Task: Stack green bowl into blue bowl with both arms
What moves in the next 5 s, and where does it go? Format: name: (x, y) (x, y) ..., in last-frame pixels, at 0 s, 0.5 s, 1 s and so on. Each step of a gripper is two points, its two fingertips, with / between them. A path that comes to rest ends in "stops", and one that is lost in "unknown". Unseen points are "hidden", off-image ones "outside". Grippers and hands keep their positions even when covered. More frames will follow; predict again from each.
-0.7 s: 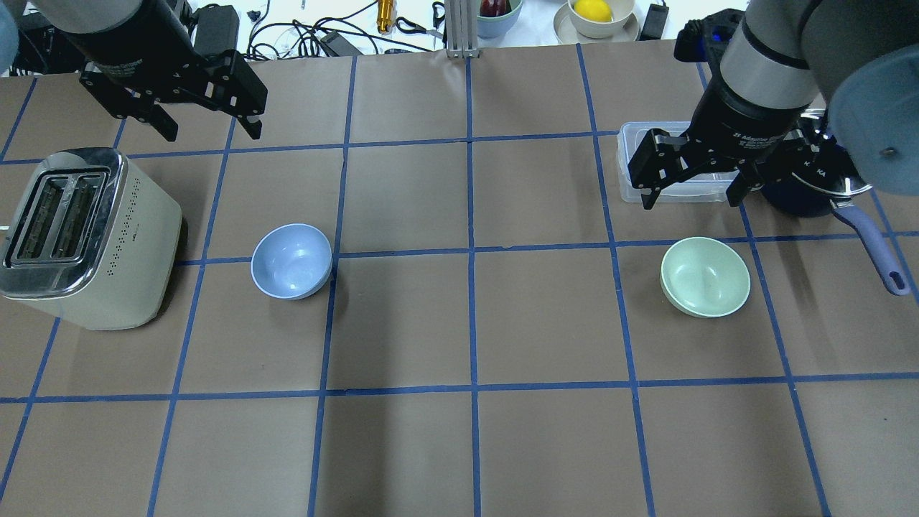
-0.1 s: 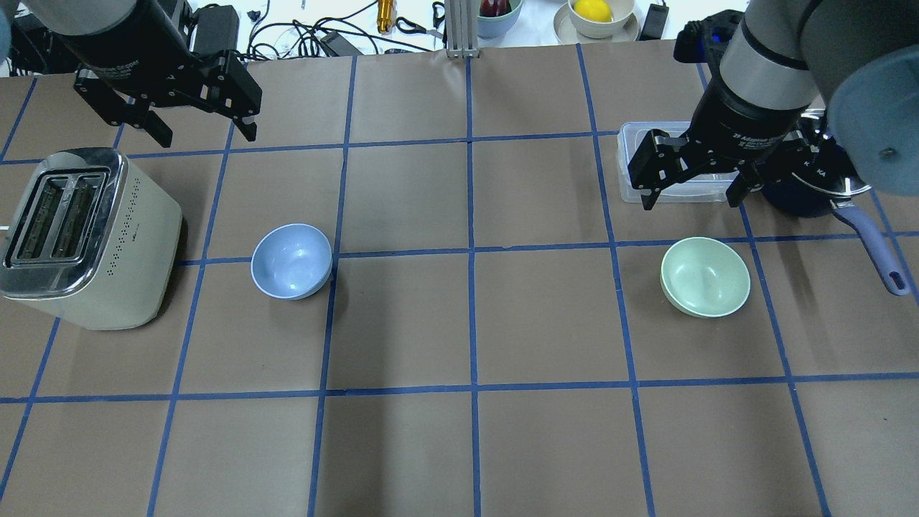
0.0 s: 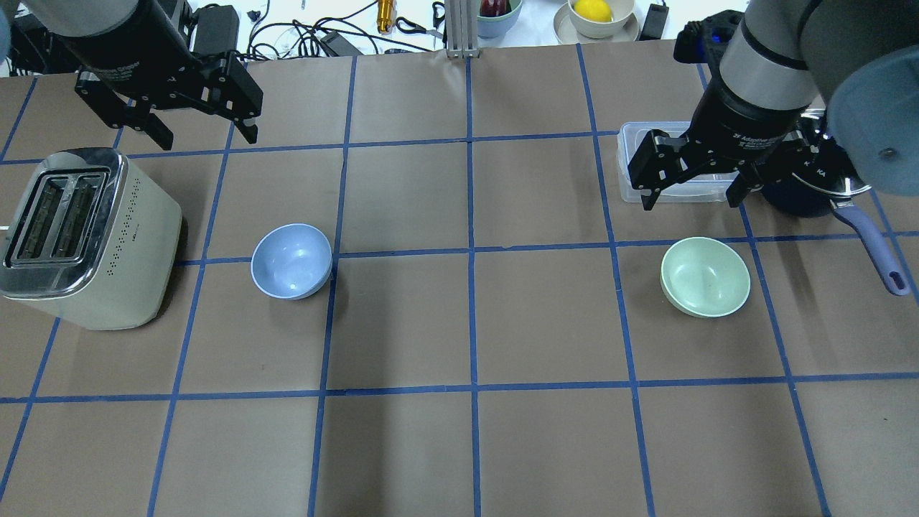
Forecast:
blue bowl: (292, 261) (292, 261) (292, 261) (292, 261) (292, 261) (290, 264) (359, 259) (437, 255) (459, 258) (465, 261) (465, 261)
green bowl: (705, 277) (705, 277) (705, 277) (705, 277) (705, 277) (705, 277) (704, 269) (706, 259) (701, 232) (689, 199) (583, 196)
robot's left gripper: (174, 144)/(251, 137) (184, 154)/(259, 147) (247, 213)/(312, 209) (294, 256)/(349, 254) (310, 272)/(352, 271) (324, 271)/(336, 271) (379, 238)/(382, 237) (490, 245)/(493, 244) (499, 257)/(501, 256) (455, 226)/(489, 223) (314, 160)/(378, 155)
robot's right gripper: (647, 204)/(725, 202) (646, 203)/(724, 201) (650, 201)/(727, 200) (716, 189)/(785, 193) (720, 221)/(777, 221) (709, 261)/(761, 259) (719, 271)/(741, 270) (739, 258)/(742, 258) (751, 225)/(754, 225) (719, 205)/(722, 205) (619, 203)/(622, 203)

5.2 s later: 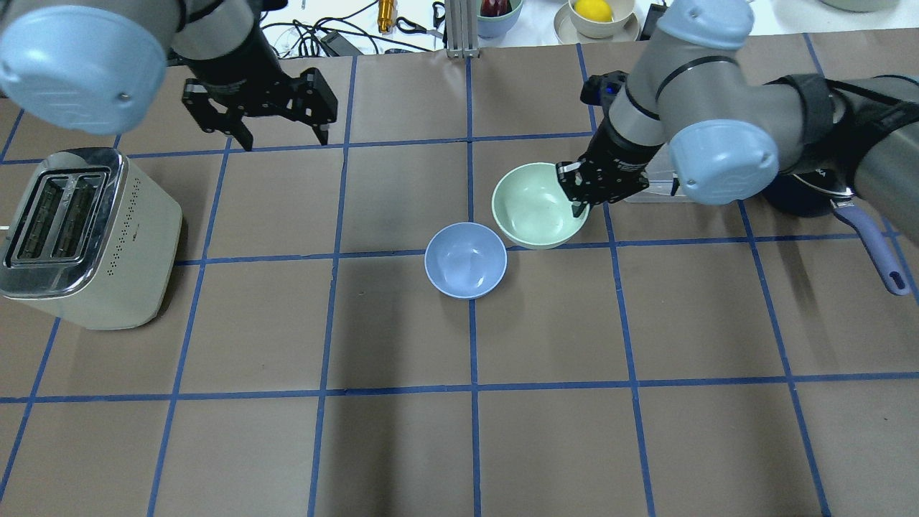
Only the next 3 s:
green bowl: (540, 205) (467, 233) (461, 243) (465, 254) stops
robot's left gripper: (256, 147)/(324, 141) (196, 154)/(270, 147) (188, 159)/(262, 156) stops
robot's right gripper: (576, 212)/(580, 212) (501, 239)/(504, 239) (496, 247)/(499, 247) (488, 229)/(531, 232) (572, 181)/(635, 181) (651, 170)/(728, 168) (662, 165)/(745, 164)

